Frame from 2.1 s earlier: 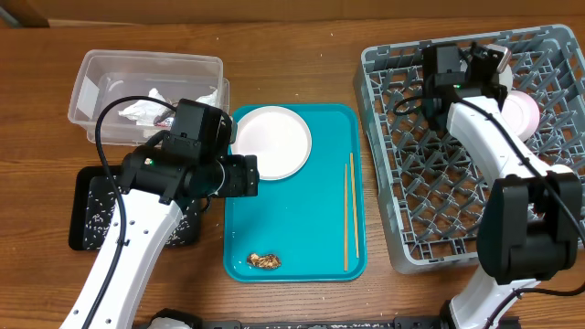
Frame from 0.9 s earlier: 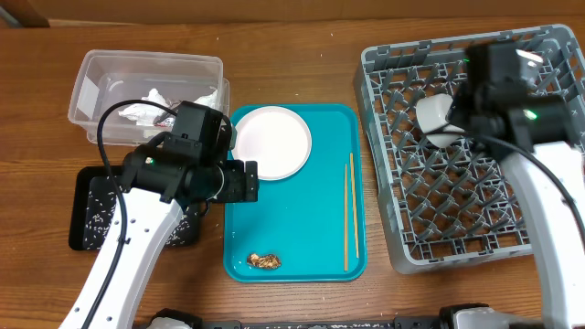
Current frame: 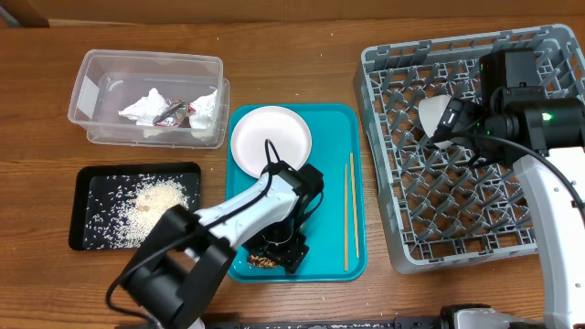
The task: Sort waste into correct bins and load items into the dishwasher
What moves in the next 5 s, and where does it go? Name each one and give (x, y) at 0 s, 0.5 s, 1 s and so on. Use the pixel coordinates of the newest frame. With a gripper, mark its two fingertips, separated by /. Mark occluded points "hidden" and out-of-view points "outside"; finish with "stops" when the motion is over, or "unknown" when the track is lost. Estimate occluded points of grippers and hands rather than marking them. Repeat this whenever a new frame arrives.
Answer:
brown food scrap: (263, 261) (262, 251) (260, 241) hidden (145, 204) stops
pale pink plate: (271, 143) (271, 143) (271, 143) (271, 143) (271, 143) (271, 143) (271, 145) (314, 126) (405, 37) (446, 48) (432, 60)
robot's left gripper: (256, 258)/(287, 274) (265, 265)/(269, 267) (226, 203)/(230, 203) (144, 192)/(148, 190) (136, 205)/(153, 196) (156, 194)/(178, 182) (179, 192)/(203, 182) stops
robot's right gripper: (449, 134)/(499, 152) (448, 134)/(498, 152) (448, 134)/(498, 152) (446, 135)/(496, 153) (397, 114)/(441, 123) (307, 136)/(344, 131) (310, 161)/(321, 159) (351, 129)/(351, 129) (485, 55)/(486, 55) (476, 88)/(476, 88) (455, 91)/(459, 92)

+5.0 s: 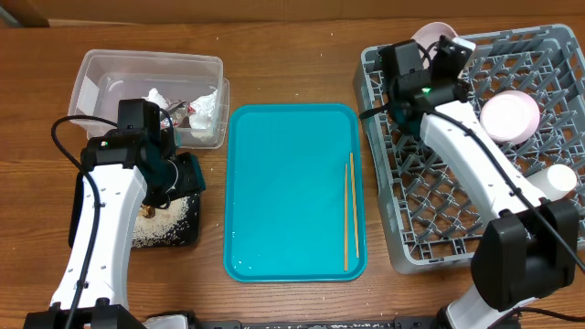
pale pink plate: (433, 58) (417, 77) stops
wooden chopstick: (346, 218) (346, 218) (346, 218) (346, 218) (346, 218) (344, 218) (343, 218) (345, 218) (346, 219) (350, 216) (366, 183)
wooden chopstick: (354, 206) (354, 206) (354, 206) (354, 206) (353, 206) (349, 207) (346, 209) (346, 209) (347, 209) (350, 206) (366, 171)
robot's right gripper: (458, 91)/(461, 92) (424, 111)/(458, 118) (355, 151)/(390, 152) (329, 217)/(358, 213) (336, 234)/(360, 231) (345, 241)/(350, 240) (348, 241)/(352, 241) (349, 237)/(358, 235) (353, 237)/(357, 236) (354, 230)/(356, 229) (370, 210)/(372, 210)

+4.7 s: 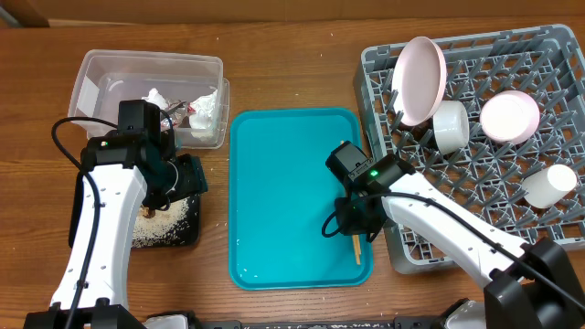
wooden chopstick: (351, 208) (377, 165) (406, 153) hidden hidden hidden hidden hidden hidden hidden hidden
wooden chopstick: (351, 197) (377, 154) (408, 142) hidden hidden hidden hidden hidden hidden hidden hidden
robot's left gripper: (177, 196)/(205, 185) (177, 196)/(205, 185) (177, 196)/(205, 185) (177, 196)/(205, 185) (184, 181)/(217, 173) (184, 211)/(231, 205) (175, 204)/(225, 202) (164, 218)/(217, 217) (165, 225)/(217, 224) stops
robot's right gripper: (357, 228)/(360, 227) (386, 189)/(389, 188) (411, 179)/(414, 179) (408, 192)/(418, 191) (427, 121)/(457, 126) (443, 148)/(481, 159) (446, 156)/(500, 166) (446, 163)/(500, 173) (443, 162)/(496, 172) (436, 187)/(494, 187) (435, 190)/(491, 187)

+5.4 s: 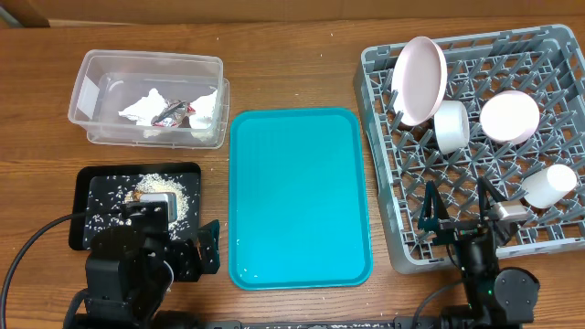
robot's left gripper: (165, 225)/(217, 224) (165, 225)/(217, 224) (165, 225)/(217, 224) (165, 225)/(217, 224) (158, 215)/(210, 213) (168, 181)/(219, 187) (179, 191)/(227, 198) stops

